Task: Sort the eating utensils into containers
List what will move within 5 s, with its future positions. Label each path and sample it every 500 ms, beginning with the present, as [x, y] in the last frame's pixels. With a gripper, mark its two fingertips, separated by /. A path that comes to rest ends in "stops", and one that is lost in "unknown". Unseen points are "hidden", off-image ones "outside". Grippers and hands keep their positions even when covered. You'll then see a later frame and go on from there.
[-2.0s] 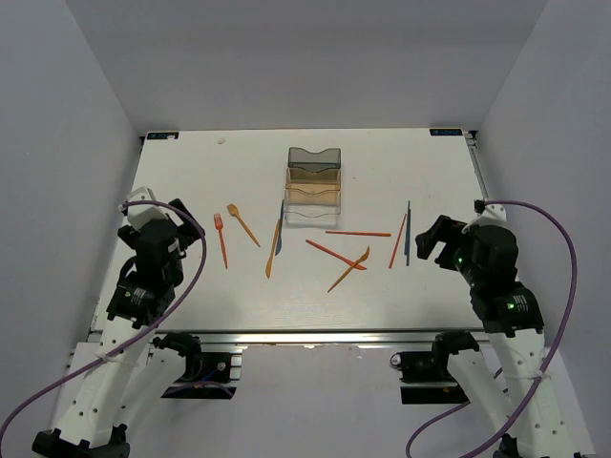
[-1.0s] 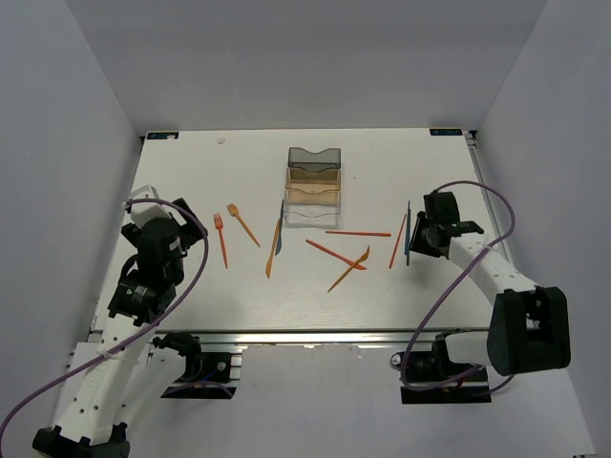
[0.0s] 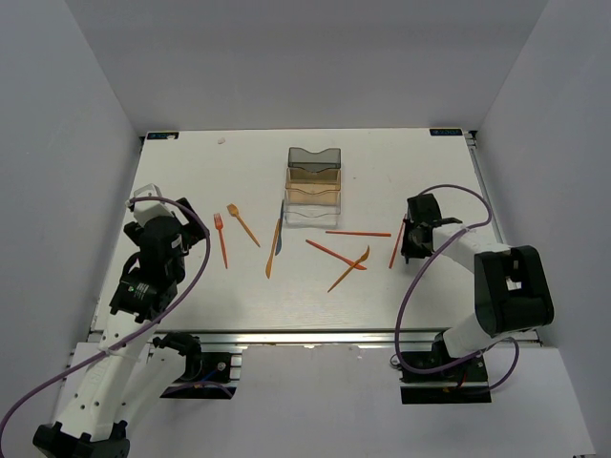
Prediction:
blue chopstick: [409, 238] [416, 229] [353, 215] [292, 212] [286, 193] [287, 175] hidden hidden hidden [325, 159] [325, 159]
robot's left gripper: [162, 230]/[194, 215] [172, 229]/[204, 216] [270, 215]/[289, 209] [286, 212]/[303, 207] [294, 203]/[294, 203] [308, 154]/[308, 154] [313, 147]/[313, 147] [322, 135]/[322, 135] [321, 146]/[322, 147] [313, 145]/[320, 157] [263, 96]/[296, 99]
robot's right gripper: [408, 255]/[408, 255] [414, 253]/[414, 253] [340, 240]/[340, 240] [299, 237]/[299, 237] [289, 239]/[299, 236] [364, 215]/[391, 219] [370, 236]/[397, 235] [361, 248]/[388, 246] [363, 244]/[391, 243] [364, 242]/[392, 241] [385, 226]/[404, 230]

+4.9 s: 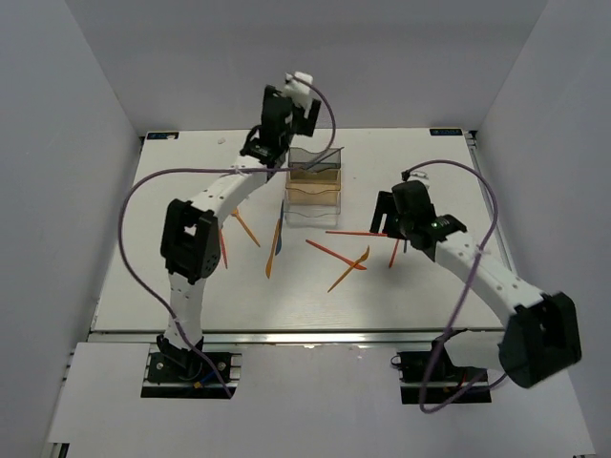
blue chopstick: [407, 226] [407, 226] [407, 226] [409, 225] [400, 219] [358, 203] hidden [318, 160] hidden hidden [320, 157]
robot's left gripper: [278, 104]/[308, 113] [230, 157]/[264, 152] [227, 178]/[261, 175] [227, 180]/[261, 177] [295, 186]/[317, 181] [341, 193]/[352, 192] [346, 185]/[346, 185] [321, 143]/[321, 143] [325, 123]/[325, 123] [324, 140]/[324, 140] [316, 134]/[329, 153]
robot's right gripper: [374, 224]/[399, 228] [402, 225]/[414, 228] [403, 230]/[410, 232] [411, 232]/[411, 232] [395, 215]/[395, 215] [353, 215]/[353, 215] [341, 210]/[357, 210] [378, 211]/[402, 215] [377, 231]/[400, 232] stops

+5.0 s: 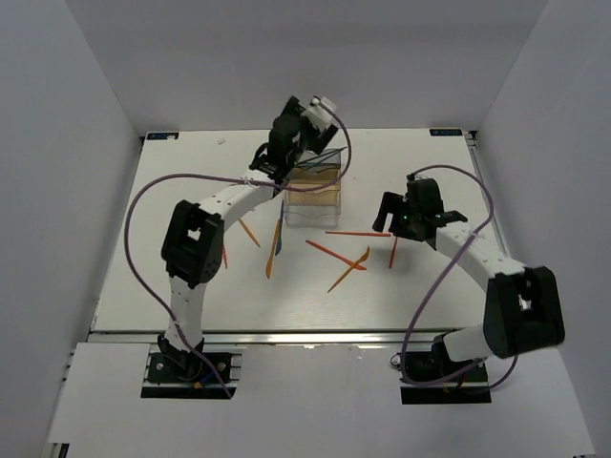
red-orange chopstick: [396, 240] [396, 240] [396, 240] [378, 219] [357, 205] [348, 207] [325, 162] hidden hidden [324, 158] [324, 158]
robot's left gripper: [298, 109]/[323, 127] [246, 123]/[281, 122] [244, 167]/[277, 165] [278, 183]/[305, 182] [341, 205]/[359, 209] [352, 198]/[353, 198] [334, 130]/[334, 130] [319, 122]/[319, 122] [314, 132]/[324, 141] [293, 116]/[320, 130] [226, 167]/[259, 160]
robot's right gripper: [375, 226]/[400, 232] [389, 226]/[400, 229] [392, 248]/[399, 250] [395, 249]/[395, 249] [356, 217]/[356, 217] [346, 224]/[346, 224] [374, 210]/[399, 213] [382, 228]/[409, 228] [380, 228]/[407, 229] [371, 219]/[398, 224] [370, 210]/[390, 222]

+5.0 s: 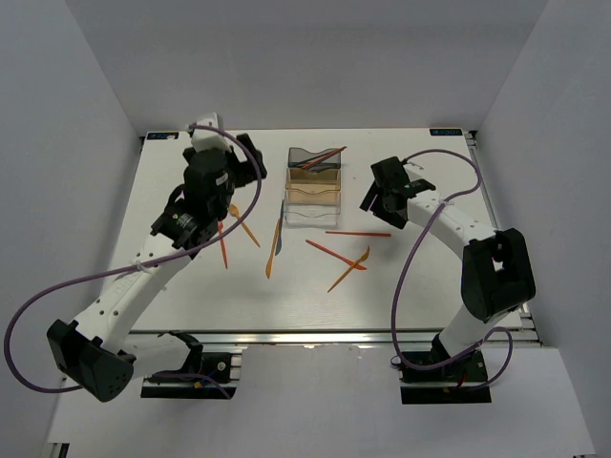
red-orange chopstick: [358, 233] [358, 233] [363, 244] [368, 243] [353, 231] [339, 223] [333, 220] [330, 206] hidden hidden hidden
red-orange plastic knife: [336, 255] [336, 255] [334, 261] [329, 274] stops
robot's left gripper: [225, 160]/[259, 152] [219, 201]/[253, 198] [217, 207]/[251, 207] [229, 213]/[261, 214] [299, 210]/[319, 220] [335, 223]/[345, 236] [342, 221]/[342, 221] [329, 171]/[329, 171] [319, 130]/[319, 130] [327, 144]/[327, 144] [317, 150]/[325, 160]
robot's right gripper: [369, 210]/[391, 221] [376, 227]/[386, 237] [381, 238]/[381, 238] [388, 234]/[388, 234] [359, 207]/[359, 207] [342, 196]/[342, 196] [333, 202]/[333, 202] [395, 186]/[416, 202] [419, 214]/[446, 229] [416, 219]/[442, 232] [412, 219]/[438, 232]

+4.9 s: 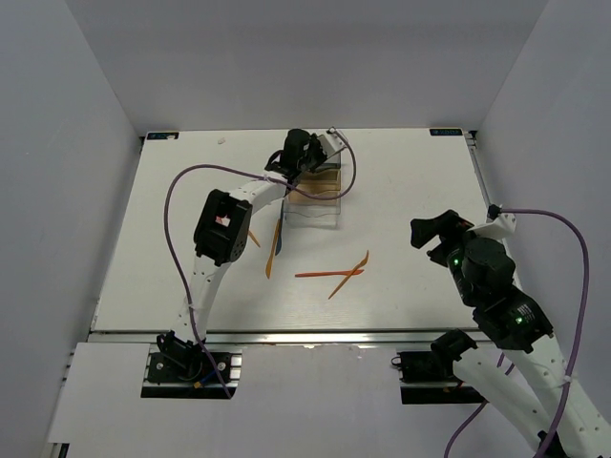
yellow-orange plastic fork: [350, 274] [350, 274] [350, 274] [350, 274] [350, 274] [350, 274] [352, 276] [346, 264] hidden [299, 145] [304, 159]
robot's left gripper: [322, 150]/[323, 151] [310, 125]/[330, 146] [256, 91]/[291, 87] [218, 203]/[252, 199] [219, 231]/[251, 232] [219, 234]/[251, 235] [220, 233]/[252, 234] [221, 233]/[252, 234] [201, 223]/[235, 220] [202, 226]/[236, 224] [206, 227]/[239, 225]
robot's right gripper: [413, 220]/[439, 233] [401, 213]/[429, 224] [357, 238]/[380, 246] [350, 256]/[357, 260] [352, 263]/[359, 267] [355, 264]/[360, 267] [358, 265]/[359, 265] [356, 255]/[356, 255] [306, 179]/[306, 179] [293, 146]/[293, 146] [295, 178]/[295, 178]

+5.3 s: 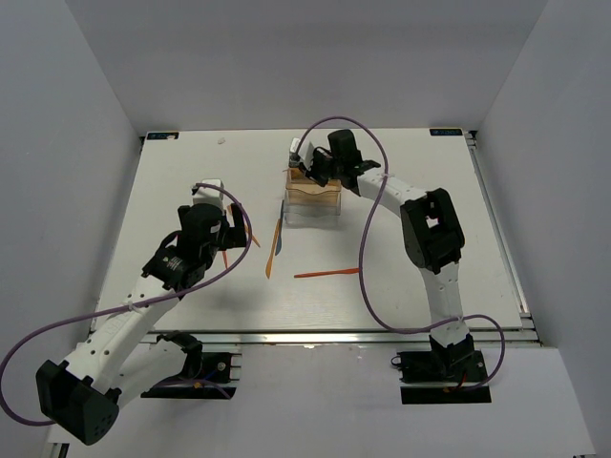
yellow-orange plastic fork: [309, 174] [307, 190] [307, 190] [307, 190] [307, 190] [307, 190] hidden hidden hidden [307, 190] [307, 190]
red-orange plastic fork: [221, 240] [221, 240] [221, 240] [221, 240] [222, 242] [228, 249] [268, 234] [276, 230] hidden hidden hidden
robot's left gripper: [207, 227]/[241, 226] [207, 227]/[240, 226] [207, 227]/[238, 218] [206, 235]/[228, 224] [217, 239]/[223, 236] [227, 241]/[228, 240] [272, 225]/[272, 225] [277, 225]/[278, 225] [273, 221]/[281, 221] [228, 221]/[257, 221] [220, 230]/[250, 232]
robot's right gripper: [301, 174]/[301, 174] [299, 188]/[304, 170] [305, 148]/[328, 131] [317, 203]/[336, 198] [309, 211]/[327, 204] [294, 222]/[308, 215] [258, 201]/[275, 198] [267, 209]/[281, 206] [268, 208]/[269, 208] [290, 163]/[290, 163] [291, 167]/[291, 166]

